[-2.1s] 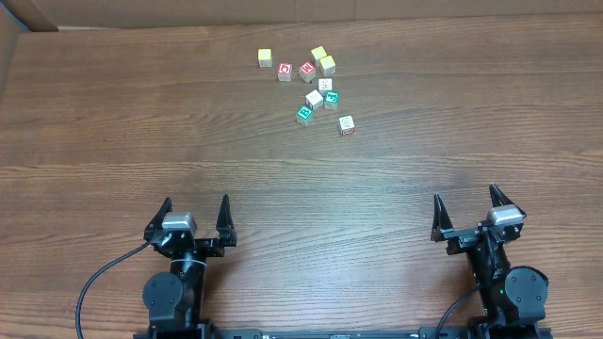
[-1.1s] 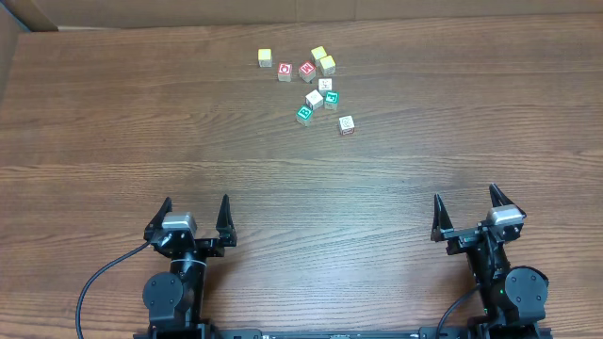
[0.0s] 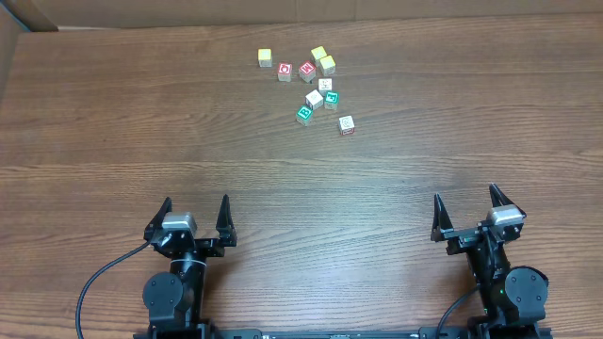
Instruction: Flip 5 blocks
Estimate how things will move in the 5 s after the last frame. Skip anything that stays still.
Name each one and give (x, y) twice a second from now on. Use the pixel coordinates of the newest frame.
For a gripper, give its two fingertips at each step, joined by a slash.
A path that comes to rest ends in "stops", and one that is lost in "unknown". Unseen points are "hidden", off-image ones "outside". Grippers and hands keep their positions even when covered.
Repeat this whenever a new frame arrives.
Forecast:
wooden letter block with blue L face: (347, 125) (347, 125) (347, 125) (347, 125) (347, 125) (347, 125) (347, 126) (347, 126) (347, 128) (349, 133) (358, 149)
robot's left gripper: (171, 200)/(220, 198) (171, 200)/(220, 198) (185, 195)/(234, 201) (157, 189)/(216, 194) (150, 112)/(209, 110) (199, 117)/(213, 115) (187, 129)/(232, 118) (192, 133)/(235, 122) stops
robot's right gripper: (437, 195)/(488, 185) (437, 195)/(488, 185) (438, 194)/(487, 186) (464, 172)/(520, 167) (439, 91)/(494, 94) (375, 103)/(405, 104) (334, 117)/(367, 112) (334, 122)/(358, 118) (337, 120)/(349, 117) (341, 129)/(354, 127) (352, 144)/(363, 143)

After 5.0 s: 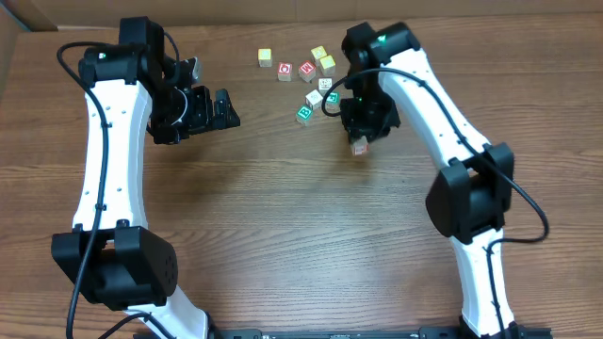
wooden letter block with blue L face: (359, 146) (348, 187) (345, 215) (344, 221) (344, 221) (343, 221) (342, 221) (346, 218) (339, 200) (331, 195) (325, 192)
robot's right gripper: (352, 143)/(363, 142) (342, 184)/(353, 185) (322, 206)/(363, 202) (332, 210)/(367, 206) (324, 206)/(366, 202) (330, 221)/(361, 224) (339, 219)/(350, 220) (342, 215)/(353, 216) (324, 194)/(355, 198) (318, 191)/(353, 196) (311, 182)/(338, 179)

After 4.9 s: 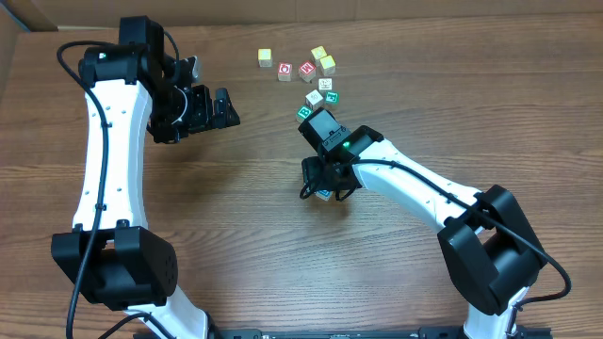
robot's right gripper: (310, 182)/(338, 180) (311, 178)/(339, 182) (311, 176)/(338, 184) (316, 180)/(341, 191) (311, 183)/(333, 191) (310, 187)/(331, 195) (311, 188)/(328, 195) (325, 196)/(339, 201) (325, 195)/(343, 198) (324, 186)/(342, 189) (324, 185)/(341, 187)

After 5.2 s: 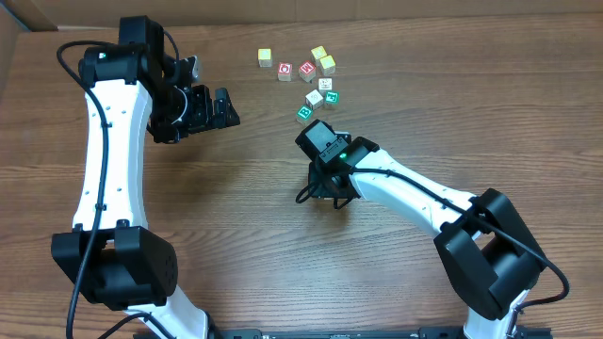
robot's right gripper: (318, 186)/(338, 186) (321, 190)/(340, 189) (322, 190)/(339, 189) (326, 194)/(341, 193) (328, 195)/(342, 195) (319, 194)/(348, 194) (337, 139)/(375, 146) (375, 98)/(407, 112) (299, 102)/(330, 111) (293, 111)/(320, 121) (301, 112)/(318, 119)

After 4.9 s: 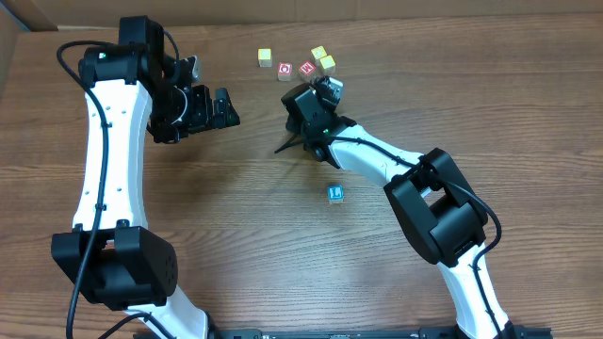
robot's right gripper: (300, 110)/(317, 117) (306, 116)/(320, 121) (307, 125)/(324, 128) (307, 119)/(327, 124) (305, 107)/(327, 112) (311, 117)/(324, 120) (306, 131)/(319, 133) (290, 179)/(302, 178) (301, 191)/(313, 191) (291, 187)/(314, 186) (276, 179)/(276, 179)

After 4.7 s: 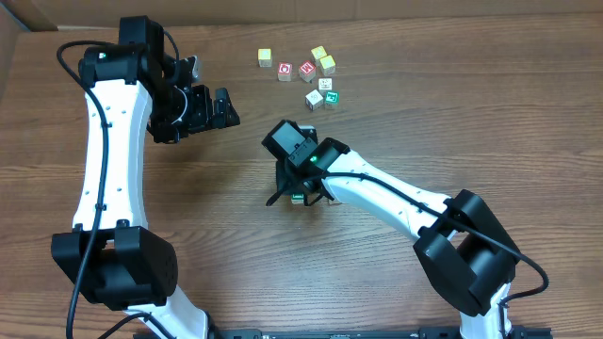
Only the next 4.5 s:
wooden letter block with green B face: (298, 196) hidden hidden hidden hidden hidden hidden hidden hidden (319, 194)
robot's right gripper: (289, 180)/(300, 180) (273, 191)/(273, 191) (293, 199)/(293, 199) (289, 190)/(289, 190) (296, 189)/(296, 189) (306, 190)/(306, 190) (306, 188)/(306, 188) (305, 190)/(305, 190) (309, 191)/(309, 191) (308, 181)/(308, 181)

